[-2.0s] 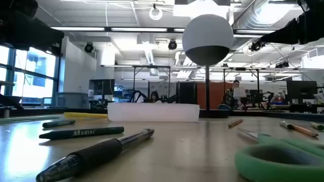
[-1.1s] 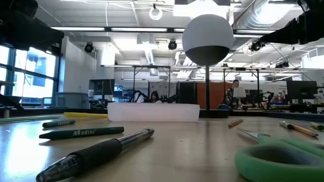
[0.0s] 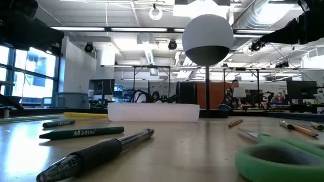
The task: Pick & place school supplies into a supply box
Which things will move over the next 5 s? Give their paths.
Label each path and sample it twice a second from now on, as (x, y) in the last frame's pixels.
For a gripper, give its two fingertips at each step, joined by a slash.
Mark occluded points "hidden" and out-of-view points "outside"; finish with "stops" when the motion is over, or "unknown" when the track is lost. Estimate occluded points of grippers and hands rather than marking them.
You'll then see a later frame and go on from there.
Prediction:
robot's left gripper: (63, 36)/(59, 34) (63, 36)/(59, 34) (63, 36)/(59, 34) (63, 36)/(59, 34) (63, 36)/(59, 34) (63, 36)/(59, 34) (65, 32)/(62, 31) (74, 33)/(72, 31) (78, 34)/(77, 31) (81, 36)/(80, 33) (81, 48)/(82, 43)
robot's right gripper: (260, 40)/(260, 40) (260, 40)/(260, 40) (260, 40)/(260, 40) (260, 40)/(260, 40) (260, 40)/(260, 40) (260, 40)/(260, 40) (260, 40)/(260, 40) (260, 40)/(260, 40) (260, 40)/(260, 40) (263, 2)/(263, 2) outside

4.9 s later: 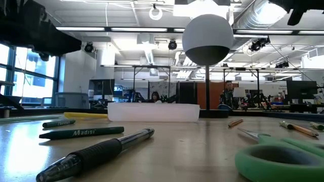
yellow marker: (87, 116) (87, 116) (87, 116) (87, 116) (87, 116) (86, 111) (93, 86) (121, 81) hidden hidden hidden
robot's left gripper: (82, 48)/(82, 43) (83, 39)/(86, 35) (87, 66)/(91, 63) (96, 101)/(102, 100) (92, 121)/(99, 122) (97, 120)/(98, 120) (113, 78)/(114, 78) (139, 83)/(140, 82) (161, 116)/(163, 116) (161, 115)/(165, 116) (164, 105)/(168, 106)
robot's right gripper: outside (231, 4)/(231, 4) (209, 21)/(210, 21) (207, 21)/(211, 21) (207, 23)/(211, 23) (207, 23)/(211, 23) (207, 25)/(210, 25) (204, 18)/(206, 19) (204, 24)/(206, 24) (204, 29)/(206, 29) (212, 45)/(210, 46)

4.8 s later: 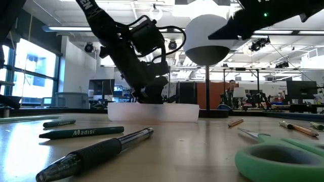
orange pencil: (235, 123) (235, 123) (235, 123) (239, 123) (237, 123) (231, 123) (221, 104) (193, 68) (159, 80) (149, 99) (149, 105)
robot's left gripper: (161, 113)/(165, 114) (161, 90)/(163, 91) (140, 50)/(142, 50) (125, 26)/(127, 25) (116, 37)/(118, 37) (116, 38)/(118, 37) (114, 35)/(116, 35) (116, 31)/(118, 30) stops
robot's right gripper: (207, 40)/(208, 40) (218, 51)/(214, 52) (234, 89)/(225, 89) (243, 119)/(233, 119) (239, 138)/(233, 137) (224, 136)/(224, 136) (205, 103)/(205, 103) (174, 49)/(174, 49) (131, 76)/(131, 76) (134, 94)/(134, 94) (133, 104)/(133, 103)

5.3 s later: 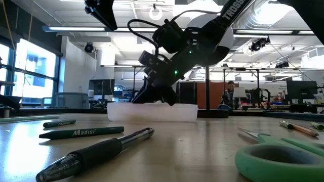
robot's left gripper: (115, 31)/(117, 30) (95, 34)/(98, 34) (83, 24)/(87, 23) (62, 62)/(66, 61) (63, 79)/(67, 76) (55, 89)/(60, 86) (63, 65)/(67, 62) (46, 72)/(51, 69) (36, 98)/(41, 96) (31, 114)/(38, 112) (37, 116)/(43, 114)
robot's right gripper: (133, 104)/(132, 103) (136, 88)/(136, 86) (145, 61)/(145, 60) (157, 53)/(157, 52) (159, 57)/(159, 56) (160, 58)/(159, 57) (160, 59)/(160, 58) (163, 62)/(163, 61) stops

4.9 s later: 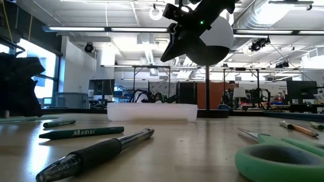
green pencil: (28, 119) (31, 119) (34, 120) (36, 120) (38, 120) (38, 120) (38, 120) (38, 120) (38, 120) (39, 113) (72, 73)
robot's left gripper: (37, 116)/(43, 114) (43, 111)/(49, 108) (48, 103)/(54, 99) (54, 116)/(61, 113) (69, 119)/(76, 117) (72, 120)/(79, 119) (73, 124)/(80, 123) (72, 124)/(78, 125) (69, 126)/(75, 126) (74, 121)/(75, 121) (97, 64)/(97, 64)
robot's right gripper: (162, 61)/(162, 60) (162, 61)/(162, 60) (161, 60)/(161, 60) (161, 60)/(161, 60) (160, 59)/(160, 59) (160, 59)/(160, 58) (158, 56)/(157, 56) (156, 55)/(156, 55) (156, 56)/(156, 56) (157, 57)/(157, 57) (182, 30)/(181, 31)

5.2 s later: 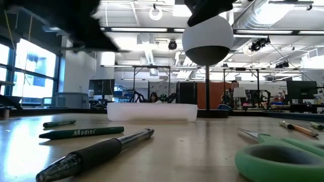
green pencil: (94, 50) (142, 80) hidden hidden hidden hidden hidden hidden hidden hidden hidden
orange pencil: (299, 129) (299, 129) (299, 129) (299, 129) (299, 129) (299, 129) (299, 129) (299, 129) (299, 129) (304, 128) (312, 126)
robot's left gripper: (123, 51)/(123, 50) (169, 94)/(169, 94) (172, 109)/(174, 110) (186, 78)/(189, 79) (189, 55)/(192, 54) (182, 60)/(185, 59) (177, 63)/(180, 63) (174, 65)/(177, 65) stops
robot's right gripper: (192, 22)/(191, 22) (219, 38)/(218, 38) (226, 51)/(226, 52) (250, 74)/(249, 74) (286, 65)/(284, 65) (247, 47)/(244, 47) (243, 25)/(239, 26) (277, 58)/(258, 60) (286, 116)/(271, 114) (287, 122)/(273, 119) (267, 125)/(255, 120)

